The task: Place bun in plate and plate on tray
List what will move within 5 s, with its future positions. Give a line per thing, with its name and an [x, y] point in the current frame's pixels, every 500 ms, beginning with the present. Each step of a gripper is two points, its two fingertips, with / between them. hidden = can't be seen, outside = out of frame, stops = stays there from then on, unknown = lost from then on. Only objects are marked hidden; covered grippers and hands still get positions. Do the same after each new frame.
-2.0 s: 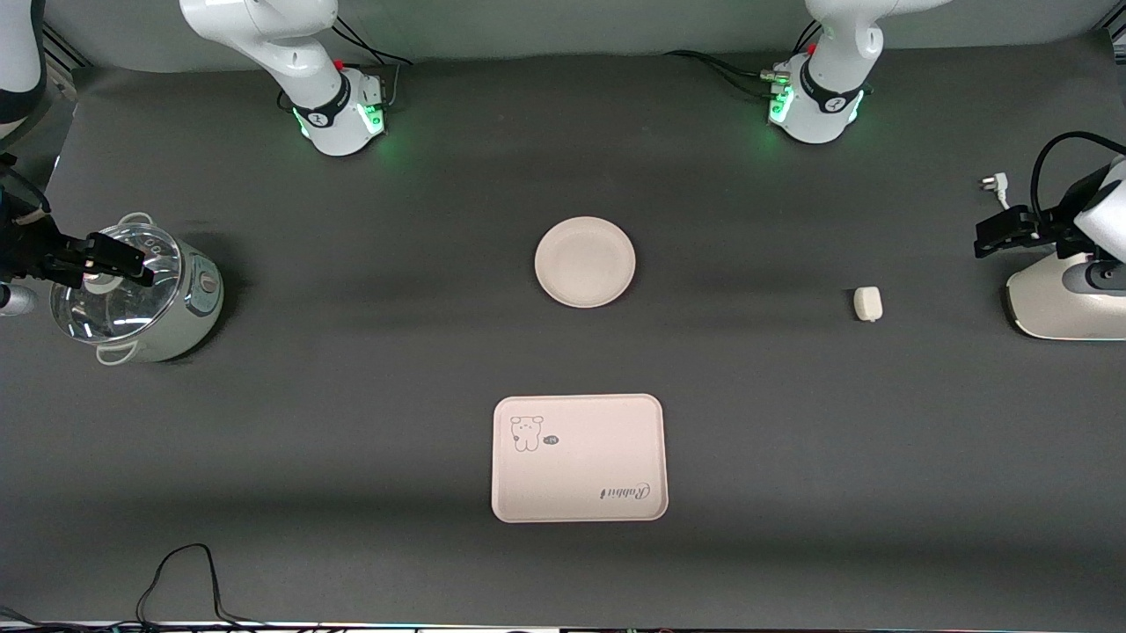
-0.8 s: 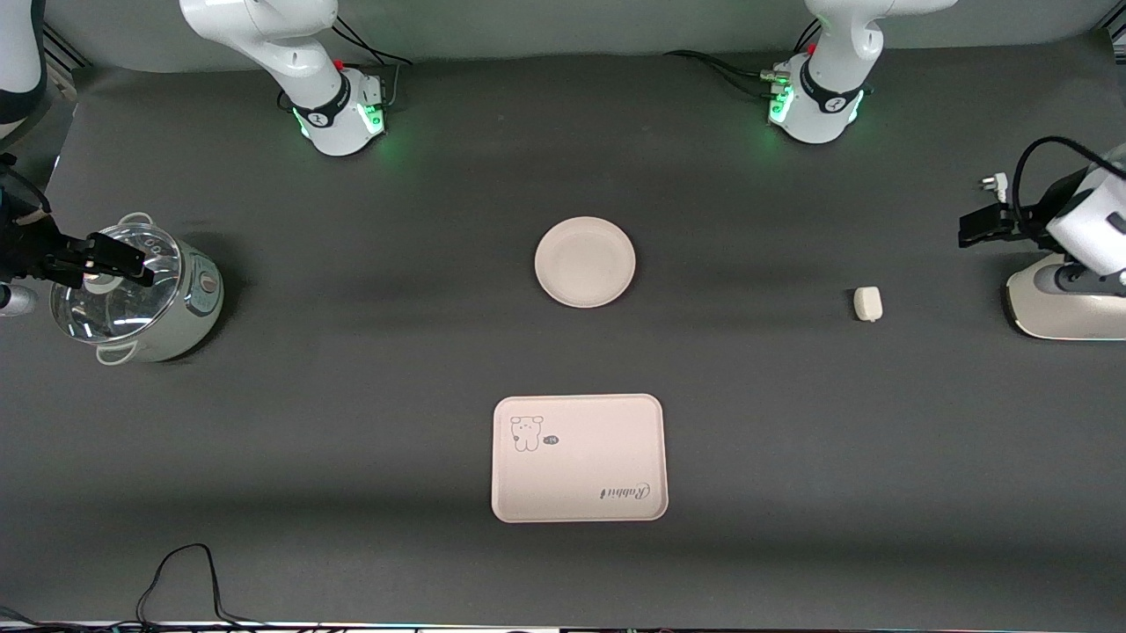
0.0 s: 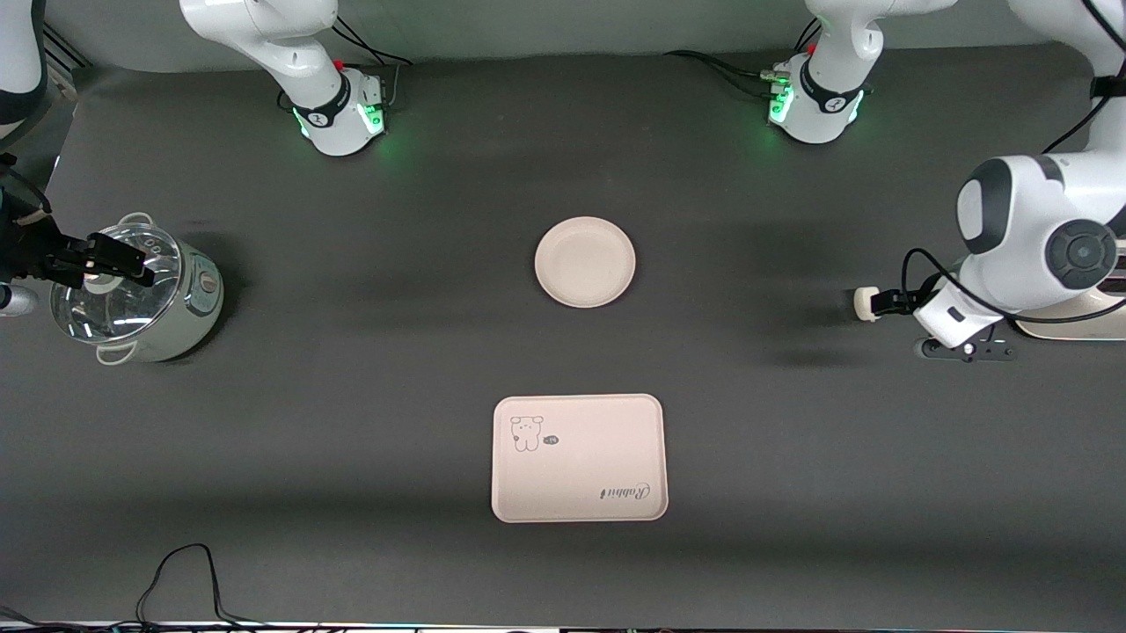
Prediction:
small white bun: [867, 304] [867, 304] [867, 304] [898, 296] [929, 288] [1002, 257] [994, 236] [797, 248] hidden hidden hidden
robot's left gripper: [880, 310]/[934, 311] [865, 316]/[914, 316] [855, 312]/[899, 311] [862, 310]/[883, 310] [891, 305]/[910, 305] [999, 264]/[1025, 265] [983, 247]/[1010, 248] [783, 265]/[808, 262] [613, 260]/[633, 256] [576, 253]/[593, 249] [567, 257]/[604, 247]

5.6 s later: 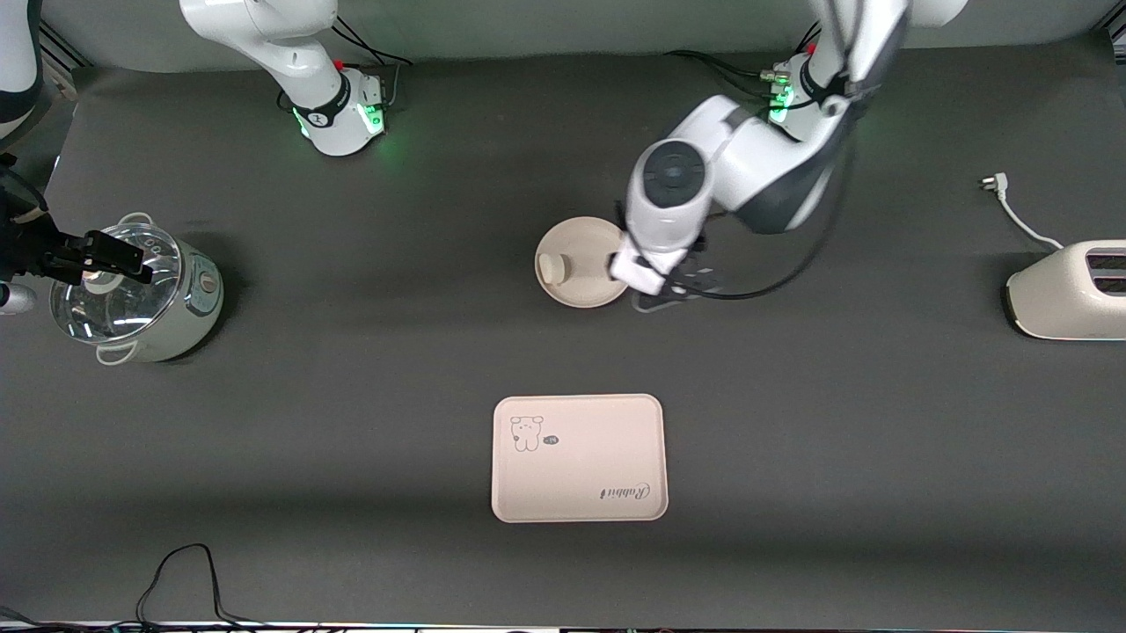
robot's left gripper: [632, 276]/[682, 260] [775, 282]/[835, 267] [932, 271]/[999, 262] [971, 263]/[1043, 255] [972, 258]/[1044, 252] [973, 257]/[1046, 250] [980, 252]/[1052, 245] [983, 250]/[1056, 242] stops
robot's right gripper: [83, 278]/[147, 277] [150, 263]/[214, 261] [300, 221]/[362, 222] [446, 185]/[504, 179] [475, 178]/[528, 169] [483, 219]/[532, 213] [496, 263]/[541, 259] [500, 277]/[542, 273] [501, 278]/[543, 274] [503, 280]/[541, 276] [511, 281]/[536, 279]

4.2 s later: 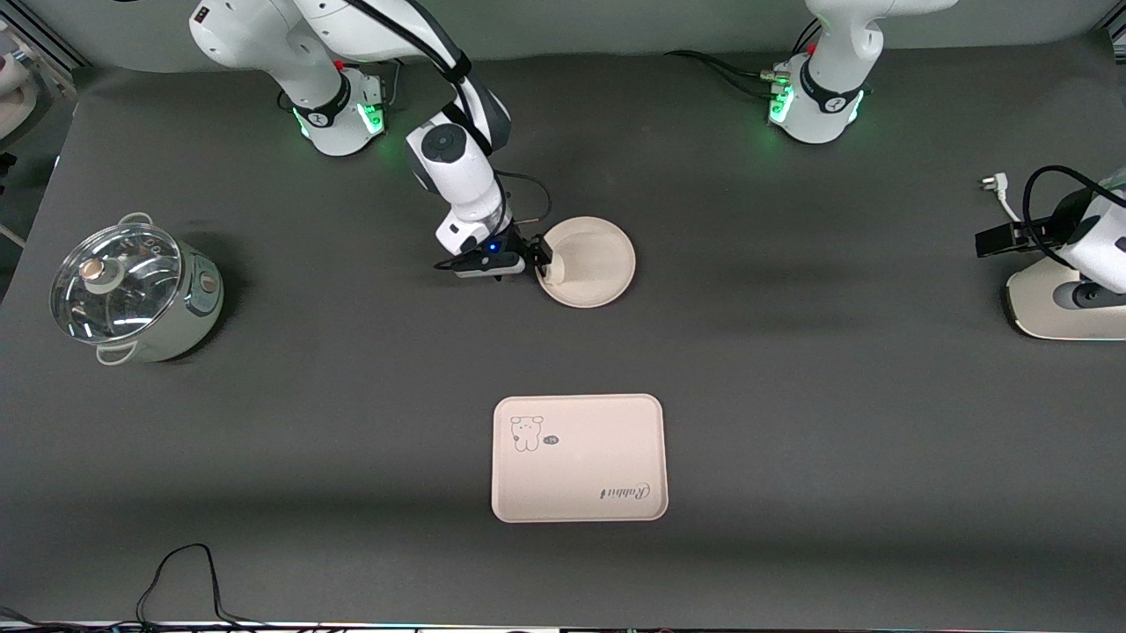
small white bun: [552, 269] [552, 269] [549, 269] [553, 265] [551, 265] [548, 267] [549, 268] [541, 257] [540, 299] [550, 386] [552, 428]
round white plate: [584, 262] [584, 262] [582, 264] [586, 264] [583, 266] [580, 269] [581, 273] [576, 265] [579, 307] [589, 395] [588, 439]
robot's right gripper: [501, 278]/[542, 274] [505, 280]/[539, 277] [512, 281]/[535, 279] [519, 274]/[542, 271] [526, 275]/[539, 273] [534, 275]/[536, 275] [533, 279]/[535, 279] [522, 266]/[524, 266] [522, 302]/[525, 301] [534, 398]/[536, 398] [533, 436]/[536, 437]

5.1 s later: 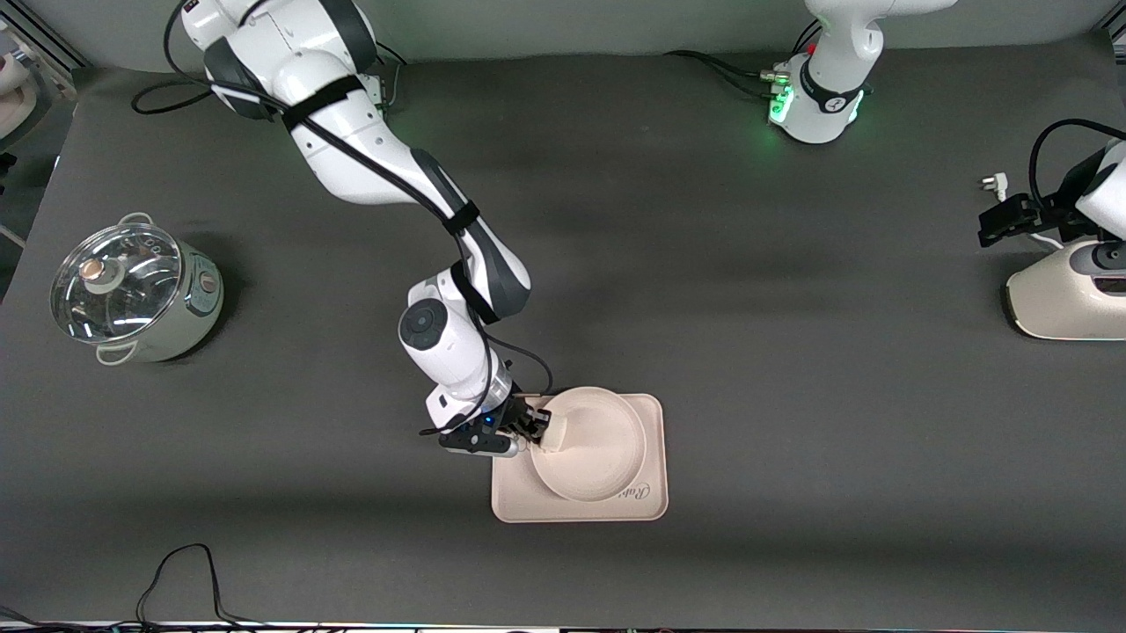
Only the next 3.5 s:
robot's right gripper: [533, 439]/[536, 439] [532, 443]/[536, 444] [512, 436]/[549, 439] [465, 374]/[517, 378] [289, 291]/[350, 292] [128, 259]/[192, 254] [90, 261]/[155, 260] [90, 263]/[156, 261]

